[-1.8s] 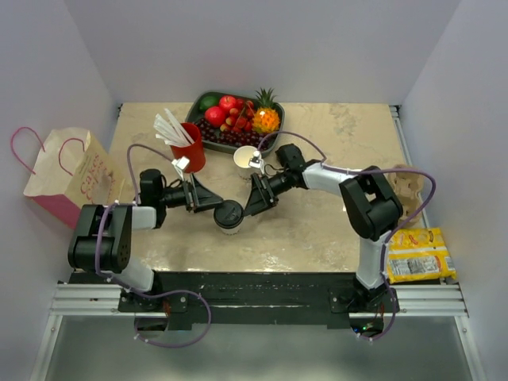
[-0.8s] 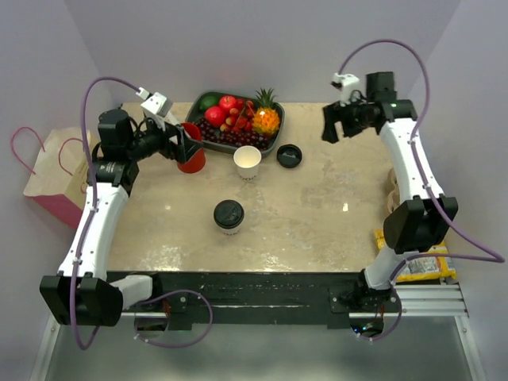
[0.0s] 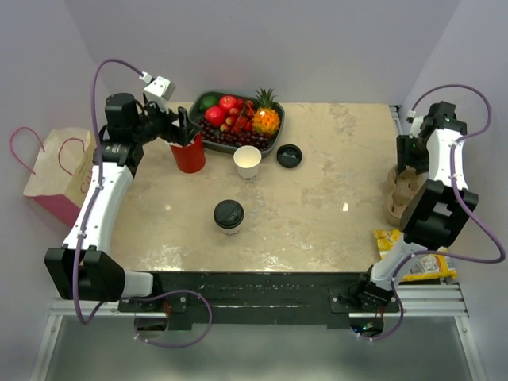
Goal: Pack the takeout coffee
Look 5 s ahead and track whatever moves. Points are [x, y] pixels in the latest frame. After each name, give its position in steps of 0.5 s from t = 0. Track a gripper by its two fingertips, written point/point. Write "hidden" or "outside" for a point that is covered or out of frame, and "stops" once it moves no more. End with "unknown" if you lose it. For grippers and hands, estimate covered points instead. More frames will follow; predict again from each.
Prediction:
brown pulp cup carrier: [405, 194] [405, 194] [405, 194] [406, 192] [391, 173] [352, 178] [336, 195] stops
robot's left gripper: [179, 117]/[200, 127] [181, 114]/[202, 125] [181, 115]/[202, 125] [183, 120]/[204, 129] [184, 122]/[205, 131] [168, 109]/[193, 124] [99, 86]/[138, 104] [13, 91]/[55, 100] [4, 113]/[40, 122] [12, 126]/[40, 134] [32, 139]/[34, 140]
robot's right gripper: [399, 173]/[417, 173] [403, 178]/[417, 179] [398, 189]/[412, 191] [402, 189]/[412, 189] [395, 174]/[405, 173] [337, 175]/[344, 172] [322, 190]/[341, 180] [308, 162]/[328, 151] [303, 166]/[322, 157] [302, 171]/[321, 163] [300, 172]/[319, 164]

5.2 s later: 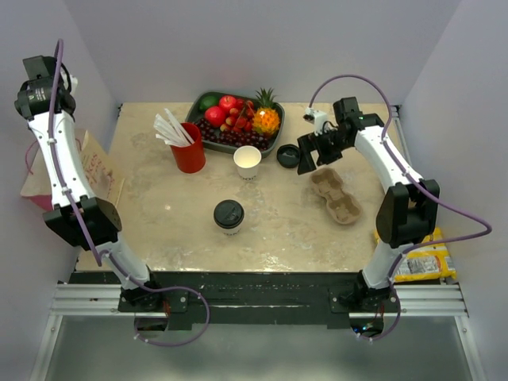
coffee cup with black lid: [229, 217] [229, 217] [229, 217] [222, 217] [206, 216] [189, 217] [175, 218] stops
tan and pink paper bag: [73, 178] [97, 166] [112, 155] [118, 145] [113, 146] [110, 146] [111, 146] [111, 146] [108, 145] [105, 107] [155, 97]
robot's left gripper: [41, 135]/[41, 135] [75, 111]/[75, 111] [62, 101]/[62, 101] [11, 90]/[11, 90] [10, 92]/[10, 92] [15, 95]/[15, 95] [29, 104]/[52, 108] [56, 128]/[73, 130] [69, 129]/[75, 130] [74, 104]/[74, 104] [126, 50]/[126, 50]
robot's right gripper: [299, 173]/[317, 164] [291, 196]/[300, 176] [269, 225]/[269, 210] [246, 231]/[245, 216] [229, 225]/[231, 210] [201, 234]/[202, 219] [209, 236]/[209, 219] [243, 214]/[245, 195] [252, 217]/[255, 197] [262, 202]/[268, 182] [311, 145]/[333, 133]

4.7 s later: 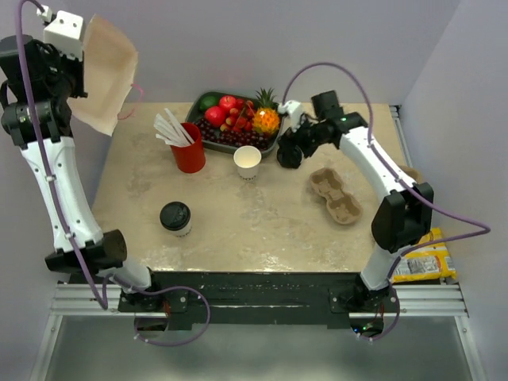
tan and pink paper bag: [100, 75] [194, 112] [245, 154] [255, 181] [249, 182] [248, 183] [247, 183] [246, 183] [247, 186] [252, 186] [255, 187]
brown pulp cup carrier: [336, 195] [336, 195] [336, 195] [336, 195] [336, 195] [336, 195] [336, 195] [345, 162] [305, 140] [299, 145] [273, 168]
robot's left gripper: [78, 70]/[78, 70] [160, 63]/[160, 63] [235, 154]/[235, 154] [238, 158]/[238, 158] [231, 169]/[231, 169] [232, 168]/[232, 168] [232, 167]/[232, 167] [233, 167]/[233, 167] [239, 171]/[239, 171] [243, 172]/[243, 172] [247, 167]/[247, 167]
robot's right gripper: [281, 166]/[296, 147] [321, 146]/[343, 135] [329, 170]/[344, 160] [334, 193]/[349, 183] [334, 193]/[344, 186] [332, 197]/[342, 190] [331, 197]/[338, 192] [342, 168]/[349, 162] [312, 143]/[317, 130] [314, 153]/[319, 137] [277, 166]/[277, 149]

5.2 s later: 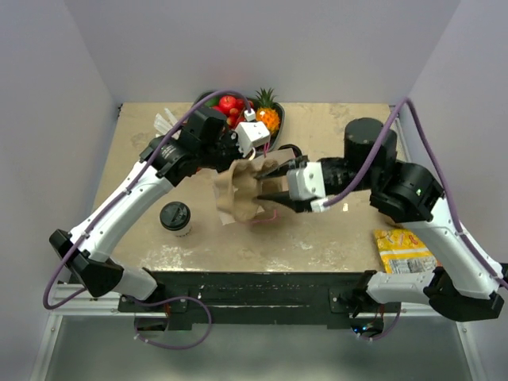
tan and pink paper bag: [254, 188] [255, 191] [256, 194] [256, 197] [256, 200] [256, 202] [256, 202] [258, 200] [259, 201] stops
brown pulp cup carrier: [248, 189] [250, 196] [255, 201] [257, 202] [256, 204] [256, 206] [256, 206] [257, 205] stops
robot's left gripper: [247, 169]/[247, 169] [248, 175]/[248, 175] [246, 176]/[246, 176] [244, 184]/[244, 184] [245, 184]/[245, 184] [245, 185]/[245, 185] [246, 186]/[246, 186] stops
robot's right gripper: [258, 192]/[255, 176] [254, 198]/[250, 184] [260, 208]/[255, 196] [263, 210]/[259, 197] [258, 210]/[255, 197] [261, 210]/[257, 198] [263, 211]/[257, 201] [264, 208]/[259, 198] [268, 210]/[262, 200] stops

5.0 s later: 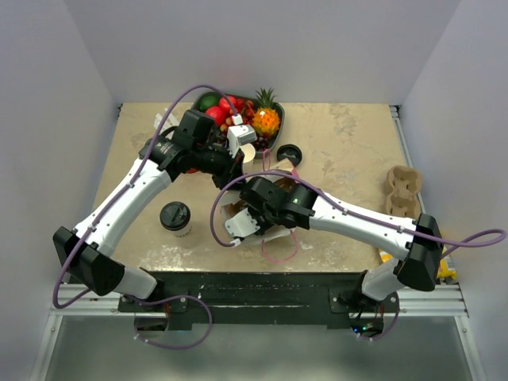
tan and pink paper bag: [260, 204] [261, 206] [261, 209] [261, 209] [260, 205] [259, 200] [259, 200] [264, 205] [273, 213] [268, 210] [278, 216]
brown pulp cup carrier: [260, 206] [261, 207] [261, 208] [261, 209] [260, 207] [259, 204] [258, 205] [263, 210] [275, 217] [275, 217] hidden
robot's left gripper: [249, 188]/[249, 188] [249, 190]/[249, 190] [250, 190]/[250, 190] [250, 192]/[250, 192] [250, 190]/[250, 190] [251, 186]/[251, 186] [249, 186]/[249, 186] [253, 183]/[253, 183] [262, 189]/[262, 189] [254, 187]/[254, 187] [254, 181]/[254, 181]
robot's right gripper: [271, 207]/[265, 198] [271, 205]/[266, 196] [264, 209]/[259, 200] [264, 211]/[259, 203] [264, 204]/[259, 195] [263, 202]/[258, 194] [260, 203]/[255, 196] [276, 217]/[262, 190] [278, 233]/[268, 203] [263, 217]/[262, 214] [255, 197]/[255, 183]

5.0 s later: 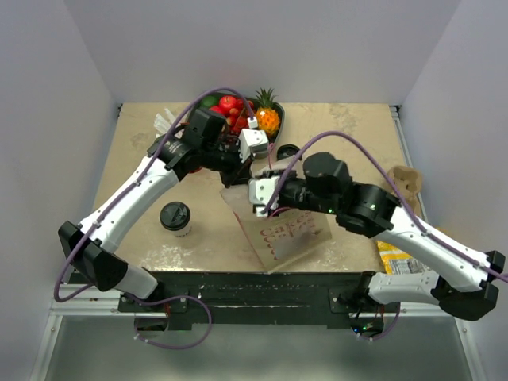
tan and pink paper bag: [278, 216] [294, 216] [285, 205] [274, 199] [273, 213] [273, 225] [275, 217] [276, 209] [278, 202] stops
brown pulp cup carrier: hidden hidden [289, 212] [279, 201] [279, 212] [279, 223] [279, 219] [279, 216] [279, 214] hidden hidden
robot's left gripper: [254, 182]/[254, 182] [257, 178]/[257, 178] [264, 179]/[264, 179] [261, 177]/[261, 177] [270, 194]/[270, 194] [269, 199]/[269, 199] [266, 176]/[269, 186] [189, 106]/[212, 122] [53, 95]/[88, 85] [40, 84]/[75, 72] [55, 88]/[87, 77]
robot's right gripper: [254, 193]/[255, 177] [287, 139]/[299, 121] [281, 163]/[288, 145] [289, 152]/[294, 142] [311, 121]/[321, 113] [314, 132]/[325, 125] [319, 109]/[335, 99] [273, 126]/[293, 97] [171, 201]/[181, 173] [160, 220]/[173, 195] [164, 219]/[178, 194]

